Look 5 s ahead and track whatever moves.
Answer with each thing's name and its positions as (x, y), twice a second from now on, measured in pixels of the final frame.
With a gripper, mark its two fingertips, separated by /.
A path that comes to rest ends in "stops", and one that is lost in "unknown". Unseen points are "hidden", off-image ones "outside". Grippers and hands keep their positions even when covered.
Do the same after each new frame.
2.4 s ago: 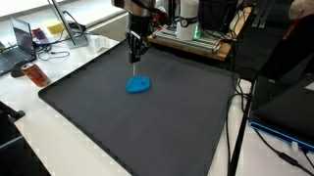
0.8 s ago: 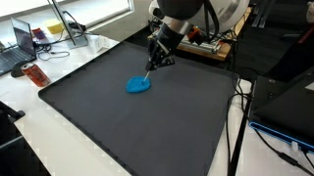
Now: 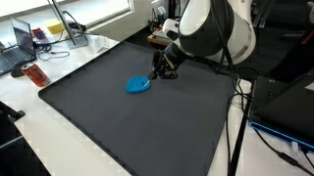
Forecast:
thin wooden stick: (148, 82) (147, 82) (143, 81) (141, 79) (139, 77) (132, 73) (128, 71) (126, 71) (125, 70) (125, 69) (128, 67)
gripper: (152, 75)/(153, 78) (150, 76)/(152, 79) (147, 74)/(148, 76) (142, 71)/(144, 73) (140, 69)/(141, 71) (132, 66)/(133, 68) (127, 64)/(128, 65) (124, 63)/(125, 64) (123, 63)/(124, 64) (123, 62)/(124, 62) (126, 60)/(127, 60)

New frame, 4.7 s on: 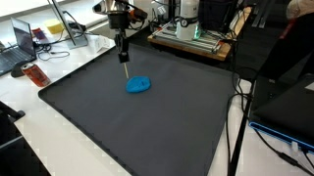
thin wooden stick: (126, 68) (129, 66) (130, 64) (130, 61) (130, 58) (138, 53) (144, 47) (148, 44) (150, 56) (145, 56) (140, 54)
gripper: (124, 61)/(125, 62) (127, 59)/(128, 59) (128, 59)/(130, 59) (128, 56)/(130, 56) (130, 50)/(131, 50) (139, 45)/(141, 46) (145, 39)/(147, 40) (150, 35)/(152, 36) (152, 48)/(154, 50) (147, 54)/(148, 56) (140, 49)/(142, 51)

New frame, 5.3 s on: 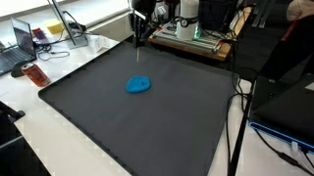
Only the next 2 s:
thin wooden stick: (138, 53) (139, 46) (140, 41) (141, 40) (142, 37)
gripper: (137, 44)/(139, 46) (135, 34)/(136, 35) (137, 31)/(139, 32) (139, 31)/(141, 31) (140, 28)/(142, 29)

